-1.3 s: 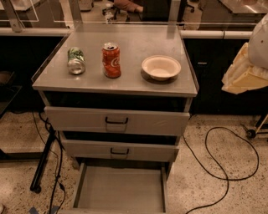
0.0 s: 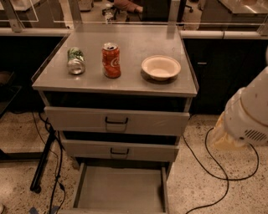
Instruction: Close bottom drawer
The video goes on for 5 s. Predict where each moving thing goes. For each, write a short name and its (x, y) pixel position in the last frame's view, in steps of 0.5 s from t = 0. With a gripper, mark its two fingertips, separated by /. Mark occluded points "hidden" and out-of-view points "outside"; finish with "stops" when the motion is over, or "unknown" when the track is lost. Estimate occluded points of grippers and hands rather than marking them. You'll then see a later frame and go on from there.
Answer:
robot gripper with yellow fingers: (209, 139)/(214, 147) (209, 146)/(211, 153) (200, 167)/(201, 175) (190, 196)/(190, 205) (186, 210)/(188, 212) (185, 212)/(187, 212) outside outside outside outside outside

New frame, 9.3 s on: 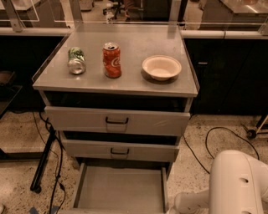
gray drawer with black handle: (120, 191) (120, 188) (121, 185) (121, 181) (121, 178) (121, 176) (121, 175) (122, 171) (123, 166) stops
robot gripper with yellow fingers: outside outside (157, 212)/(156, 212) (156, 210)/(155, 212) (155, 204)/(154, 209) (153, 198)/(153, 203) (153, 196)/(153, 201) (152, 191)/(153, 196) (151, 182)/(152, 187) stops

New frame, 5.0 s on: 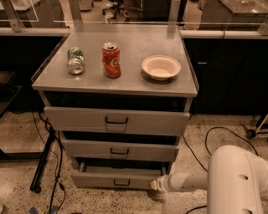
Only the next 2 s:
gray drawer with black handle: (123, 166) (123, 165) (124, 161) (124, 160) (124, 158)
robot gripper with yellow fingers: (152, 183)/(152, 188) (150, 180)/(151, 185) (149, 176)/(150, 181) (150, 173)/(151, 178) (150, 171)/(151, 176)

